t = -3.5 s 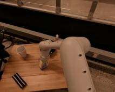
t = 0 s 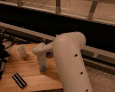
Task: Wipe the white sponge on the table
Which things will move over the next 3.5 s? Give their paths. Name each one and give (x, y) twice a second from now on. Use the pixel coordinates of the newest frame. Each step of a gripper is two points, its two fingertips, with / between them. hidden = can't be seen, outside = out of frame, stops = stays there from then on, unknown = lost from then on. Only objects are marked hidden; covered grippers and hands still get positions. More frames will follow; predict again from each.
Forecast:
blue-gray sponge: (44, 67) (45, 65) (47, 61) (47, 61) (48, 60) (47, 62) (47, 64) (48, 65)
robot's right gripper: (42, 69)/(44, 69) (43, 68)/(45, 67) (48, 61)/(50, 61) (45, 64)/(50, 63) (44, 64)/(52, 61) (43, 66)/(50, 63) (41, 67)/(51, 63) (43, 67)/(48, 64)

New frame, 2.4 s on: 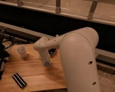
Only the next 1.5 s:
blue-gray sponge: (47, 62) (47, 63) (48, 65) (48, 66)
robot's right gripper: (43, 66)/(49, 63) (42, 66)/(51, 62) (43, 67)/(48, 64) (44, 67)/(47, 65)

